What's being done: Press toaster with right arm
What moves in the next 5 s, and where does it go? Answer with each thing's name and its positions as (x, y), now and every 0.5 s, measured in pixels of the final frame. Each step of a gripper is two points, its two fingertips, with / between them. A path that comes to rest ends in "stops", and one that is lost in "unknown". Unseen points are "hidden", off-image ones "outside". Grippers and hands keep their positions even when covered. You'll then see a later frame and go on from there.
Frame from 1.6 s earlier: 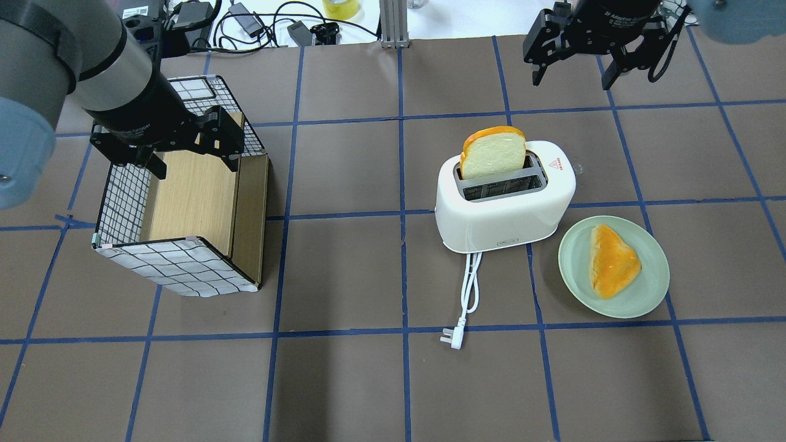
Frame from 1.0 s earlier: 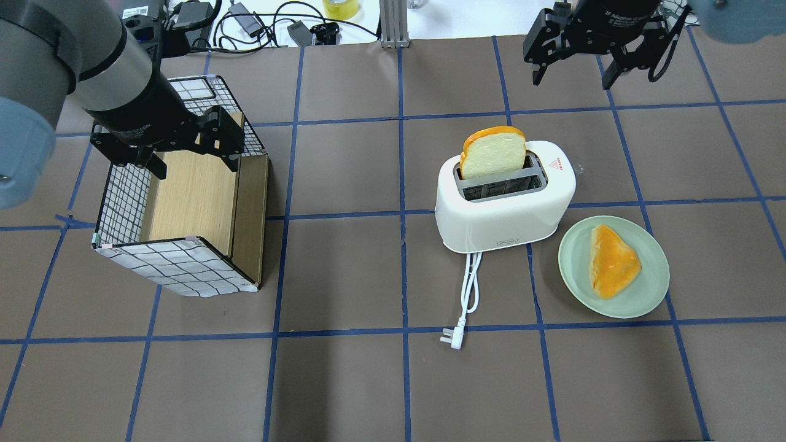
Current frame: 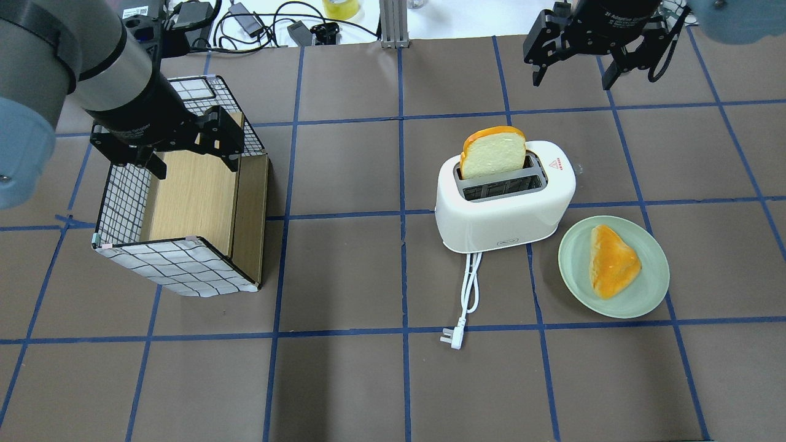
robot's right gripper: (538, 81)/(602, 85) (550, 86)/(587, 88) (570, 89)/(570, 89) (600, 88)/(601, 88) (635, 122)/(635, 122) (616, 149)/(617, 149) (595, 153)/(595, 153) (581, 154)/(581, 154) (578, 156)/(578, 156) stops

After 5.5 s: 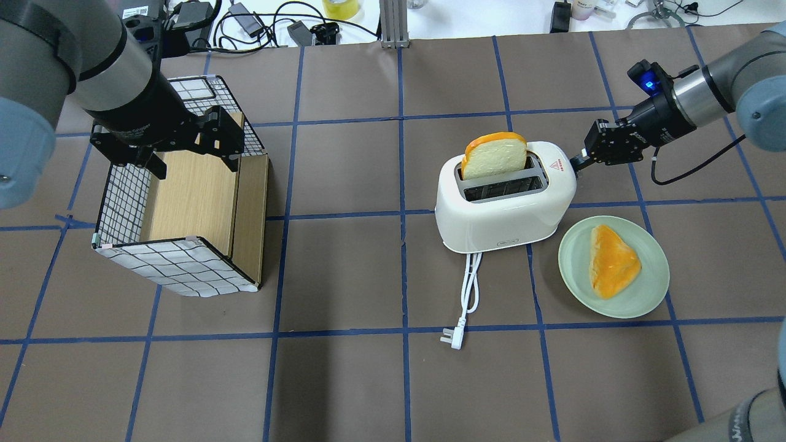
bread slice with orange crust: (495, 162) (496, 166) (498, 172) (500, 178) (502, 177) (502, 171) (500, 166) (497, 162) (494, 157) stops
robot's right gripper: (573, 165)/(574, 165) (573, 168)/(573, 168) (572, 171)/(572, 171) (571, 176)/(571, 176) (570, 179)/(571, 179) (580, 173)/(580, 173) (591, 164)/(591, 164) (615, 146)/(615, 147) (652, 126)/(652, 126) (612, 113)/(612, 113) (584, 113)/(584, 113)

